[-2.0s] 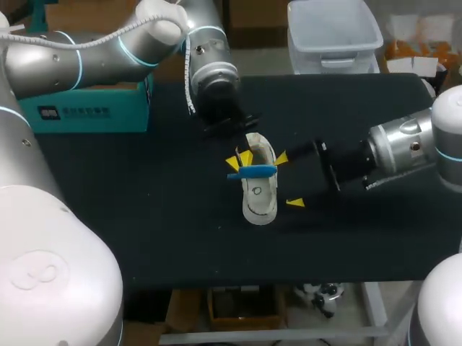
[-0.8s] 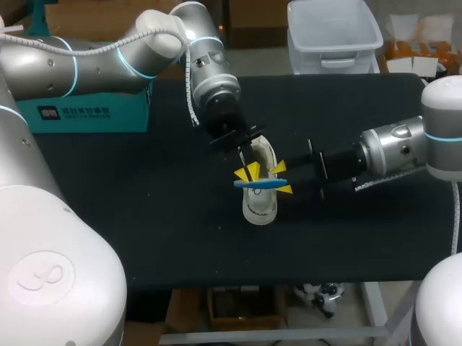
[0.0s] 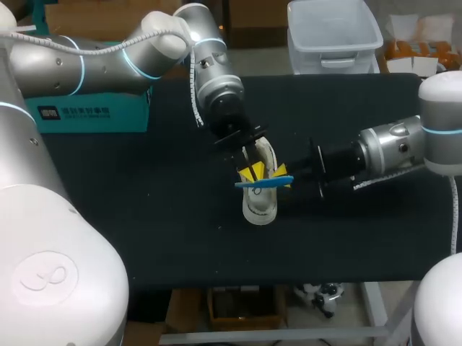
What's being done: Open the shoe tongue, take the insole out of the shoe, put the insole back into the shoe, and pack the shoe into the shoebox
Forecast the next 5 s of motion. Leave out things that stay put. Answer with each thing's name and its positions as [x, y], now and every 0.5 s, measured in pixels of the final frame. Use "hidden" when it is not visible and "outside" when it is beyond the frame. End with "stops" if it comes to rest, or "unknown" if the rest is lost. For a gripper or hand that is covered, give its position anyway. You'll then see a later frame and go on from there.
white and blue insole: [263, 182] [263, 182] [268, 185] [273, 188] [276, 190] [276, 190] [276, 190] [276, 190] [276, 187] [268, 191] [262, 194]
robot's left gripper: [257, 176] [257, 175] [264, 174] [261, 173] [246, 157] [227, 125] [218, 115] [215, 114] [215, 113] [209, 132] [213, 164]
robot's right gripper: [278, 180] [278, 180] [275, 180] [275, 181] [277, 181] [277, 181] [277, 181] [277, 181] [278, 179] [272, 184] [267, 188]

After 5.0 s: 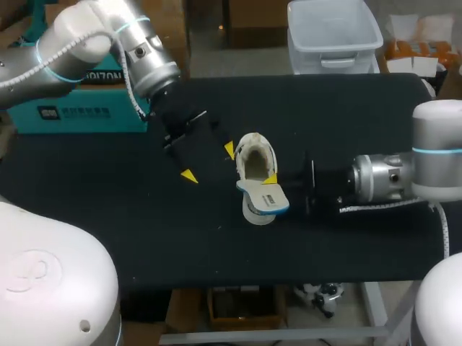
white and blue insole: [262, 194] [263, 193] [263, 192] [263, 192] [263, 192] [262, 189] [260, 188] [258, 187] stops
robot's left gripper: [213, 164] [214, 170] [228, 181] [233, 182] [240, 183] [244, 182] [245, 182] [244, 181] [245, 180] [246, 182] [246, 185]

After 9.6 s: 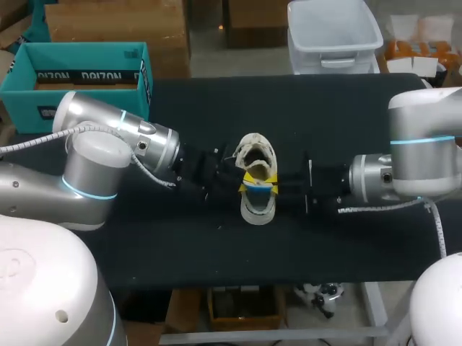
robot's left gripper: [250, 182] [251, 184] [252, 186] [244, 186] [245, 181] [246, 183] [252, 183] [251, 183] [246, 179] [237, 172] [221, 158]
robot's right gripper: [270, 186] [270, 189] [273, 193] [273, 192] [271, 189] [270, 188] [270, 192] [271, 191] [271, 193] [268, 200] [266, 202]

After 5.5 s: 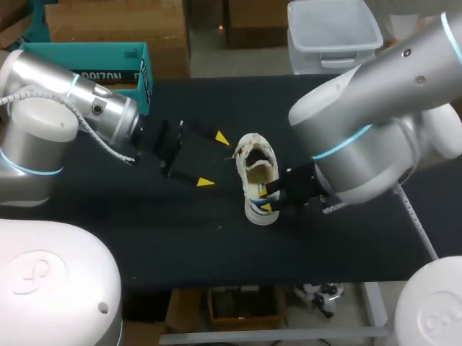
robot's left gripper: [216, 160] [211, 158] [200, 156] [188, 150] [183, 151] [184, 151] [182, 156] [174, 164] [174, 165] [183, 170] [192, 183]
robot's right gripper: [266, 203] [265, 203] [261, 193] [265, 201] [258, 202] [267, 189] [288, 172] [295, 162] [297, 160] [309, 156] [315, 157]

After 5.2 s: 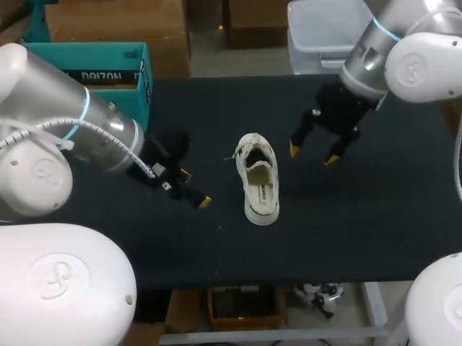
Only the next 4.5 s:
white shoe: [258, 179] [258, 179] [258, 179] [258, 179] [258, 179] [259, 179] [260, 179] [258, 179] [245, 175] [240, 168]
white and blue insole: [258, 180] [258, 180] [258, 180] [258, 180] [258, 180] [259, 180] [260, 181] [259, 180] [247, 177] [240, 170]
robot's left gripper: [194, 186] [197, 183] [218, 180] [239, 169] [248, 172] [250, 172] [247, 170] [248, 170] [236, 161] [228, 150]
robot's right gripper: [313, 155] [313, 153] [327, 155] [334, 159] [335, 160] [335, 161] [334, 161] [333, 160] [333, 161] [335, 155]

